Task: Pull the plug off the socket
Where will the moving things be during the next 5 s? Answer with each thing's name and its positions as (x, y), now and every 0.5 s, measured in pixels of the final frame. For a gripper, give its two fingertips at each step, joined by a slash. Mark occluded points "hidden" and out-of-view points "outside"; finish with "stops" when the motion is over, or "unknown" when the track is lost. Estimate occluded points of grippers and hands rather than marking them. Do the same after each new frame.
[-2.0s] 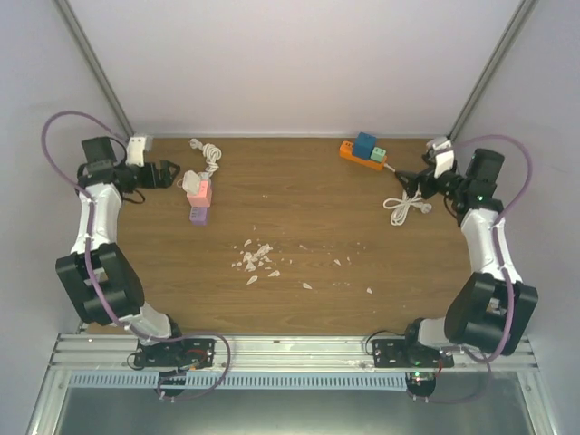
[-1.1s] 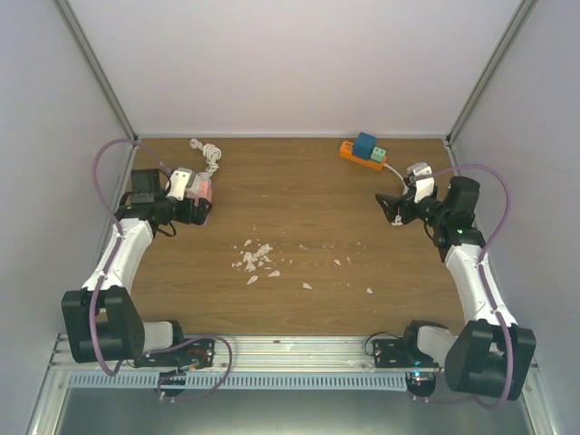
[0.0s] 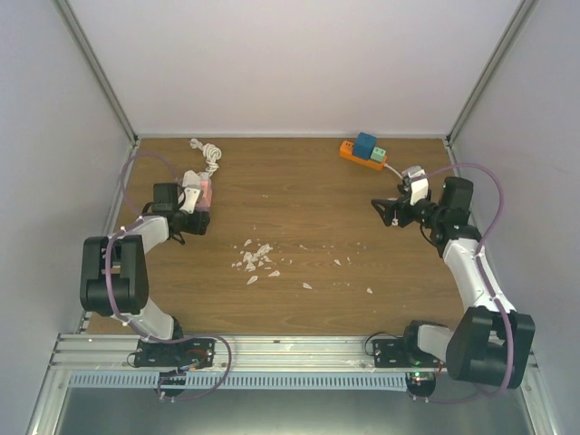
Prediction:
purple power strip with pink cube socket: (200, 199) (201, 198) (204, 198) (212, 201) (234, 218) (259, 244) (276, 268) (285, 278) stops
white square plug adapter: (191, 182) (191, 180) (193, 179) (202, 184) (225, 199) (252, 224) (272, 248) (283, 259) stops
small white charger with pink cable: (204, 178) (205, 176) (208, 176) (218, 182) (244, 200) (274, 231) (295, 261) (304, 275) stops
robot's left gripper: (188, 215)/(209, 220) (190, 214)/(209, 218) (193, 213)/(208, 216) (198, 217)/(211, 223) (214, 228)/(224, 238) (236, 245)/(241, 259) (255, 267)/(253, 283) (264, 269)/(260, 291) (261, 238)/(262, 271) (269, 217)/(274, 245) (271, 231)/(276, 252)
robot's right gripper: (372, 202)/(397, 187) (372, 202)/(397, 188) (372, 202)/(397, 188) (371, 203)/(396, 189) (370, 205)/(393, 190) (367, 210)/(387, 191) (363, 217)/(380, 194) (361, 225)/(374, 200) (352, 217)/(366, 188) (346, 213)/(356, 178) (316, 255)/(315, 221)

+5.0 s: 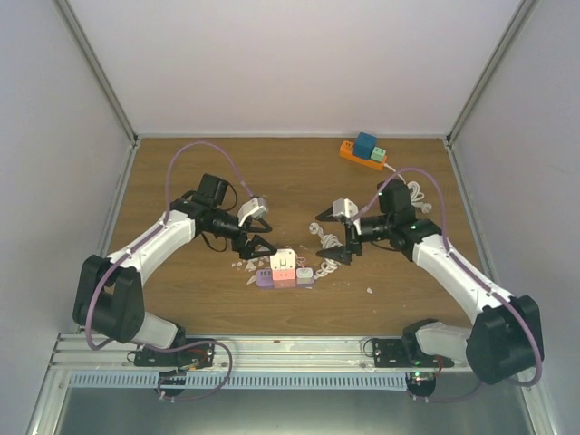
white square plug adapter: (283, 260) (283, 260) (284, 261) (284, 264) (284, 264) (283, 264) (283, 264) (283, 263) (285, 260) (283, 251) (279, 238)
robot's left gripper: (271, 230)/(276, 252) (274, 246)/(278, 262) (277, 254)/(279, 267) (282, 261)/(282, 271) (283, 264)/(284, 273) (283, 262)/(283, 268) (282, 262)/(282, 268) (282, 262)/(282, 267) (284, 258)/(284, 263) (279, 253)/(279, 259) (274, 233)/(274, 238)
robot's right gripper: (317, 253)/(317, 219) (301, 277)/(296, 245) (297, 273)/(295, 243) (291, 280)/(287, 252) (285, 278)/(282, 256) (285, 277)/(283, 258) (284, 277)/(282, 260) (283, 276)/(281, 260) (283, 276)/(281, 260) (285, 278)/(283, 253) (288, 268)/(287, 237)

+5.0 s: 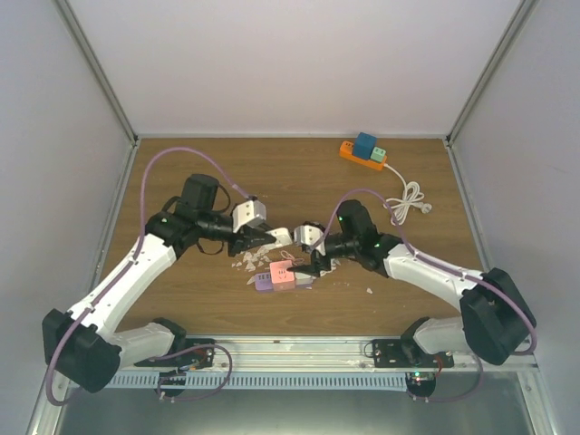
white square plug adapter: (279, 238) (277, 230) (276, 227) (275, 226) (275, 228) (277, 232) (279, 231) (273, 225) (266, 217) (253, 208) (203, 188)
robot's left gripper: (274, 233)/(274, 239) (270, 221)/(269, 226) (271, 222)/(270, 227) (271, 219)/(270, 223) (271, 224)/(270, 228) (274, 228)/(273, 233) (277, 228)/(277, 233) (278, 228)/(278, 233) (276, 228)/(277, 232) (247, 200)/(250, 204) (191, 183)/(195, 185)
robot's right gripper: (288, 269)/(287, 238) (288, 231)/(293, 194) (283, 234)/(286, 196) (279, 242)/(278, 203) (277, 238)/(280, 200) (278, 239)/(280, 202) (279, 236)/(283, 200) (280, 236)/(284, 200) (283, 229)/(286, 191) (283, 235)/(285, 197) (283, 243)/(283, 207)

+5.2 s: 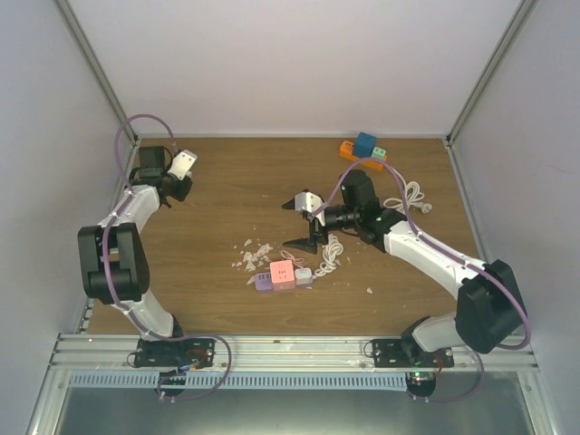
purple power strip with pink cube socket: (283, 279) (283, 279) (283, 279) (283, 279) (283, 279) (283, 279) (282, 279) (281, 278) (278, 278) (273, 277) (270, 276)
white square plug adapter: (182, 179) (172, 181) stops
small white charger with pink cable: (304, 276) (304, 276) (304, 276) (304, 276) (304, 276) (303, 276) (302, 276) (301, 276) (297, 275) (292, 274) (290, 274)
robot's left gripper: (182, 178)/(186, 181) (170, 177)/(174, 180) (168, 174)/(174, 180) (169, 167)/(189, 185) (204, 177)/(221, 204) (258, 237)/(262, 269) (265, 257)/(268, 289) (266, 258)/(269, 290) (266, 260)/(267, 292) (267, 263)/(269, 289) (267, 263)/(269, 283)
robot's right gripper: (284, 244)/(283, 208) (283, 247)/(282, 211) (283, 248)/(282, 213) (285, 250)/(283, 214) (303, 278)/(298, 242) (309, 288)/(302, 259) (305, 281)/(302, 261) (303, 283)/(301, 271) (296, 280)/(295, 271) (292, 280)/(291, 271) (289, 279)/(288, 270)

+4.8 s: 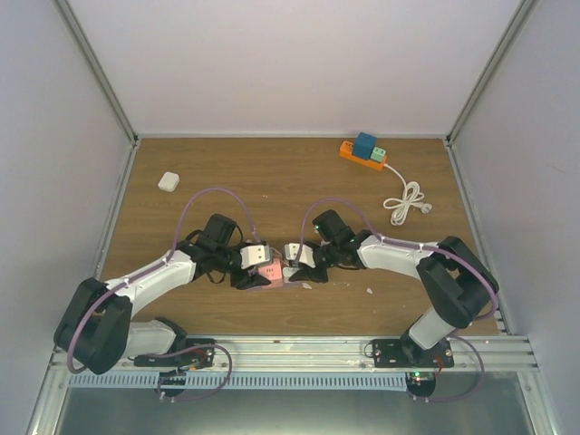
small white charger with pink cable: (291, 274) (289, 274) (288, 273) (286, 272) (288, 271) (291, 269) (293, 267) (294, 262) (296, 242) (299, 210) (300, 190)
robot's left gripper: (268, 263)/(269, 282) (265, 263)/(267, 283) (265, 261)/(267, 279) (263, 261)/(265, 281) (264, 262)/(265, 282) (266, 261)/(266, 281) (271, 258)/(271, 278) (272, 258)/(272, 278) (272, 255)/(272, 275) (276, 221)/(281, 250) (272, 189)/(285, 220)
robot's right gripper: (290, 279)/(289, 270) (288, 280)/(286, 271) (286, 279)/(285, 270) (284, 278)/(283, 269) (285, 277)/(284, 269) (287, 276)/(286, 268) (292, 275)/(291, 266) (292, 266)/(292, 258) (293, 251)/(293, 242) (297, 214)/(298, 206) (300, 193)/(303, 187)

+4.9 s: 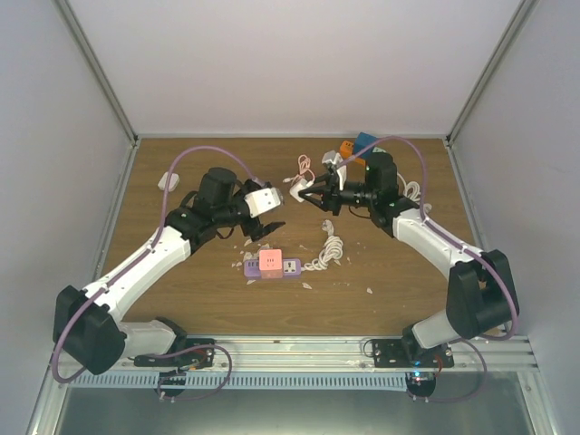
small white charger with pink cable: (299, 190) (304, 190) (307, 191) (308, 191) (275, 172) (227, 159) (211, 162) (204, 168) (199, 175) (196, 180) (196, 180)
robot's left gripper: (272, 192)/(284, 223) (283, 181)/(297, 210) (296, 183)/(306, 205) (300, 186)/(307, 201) (266, 170)/(275, 183) (215, 153)/(227, 162) (187, 156)/(199, 162) (193, 169)/(203, 176) (193, 180)/(203, 187) (186, 180)/(200, 189) (180, 161)/(200, 175)
robot's right gripper: (300, 193)/(303, 187) (301, 190)/(304, 187) (301, 193)/(304, 191) (302, 192)/(305, 191) (299, 202)/(309, 186) (303, 221)/(311, 194) (303, 226)/(310, 198) (302, 229)/(308, 203) (302, 231)/(308, 204) (302, 234)/(307, 206) (302, 235)/(307, 207)

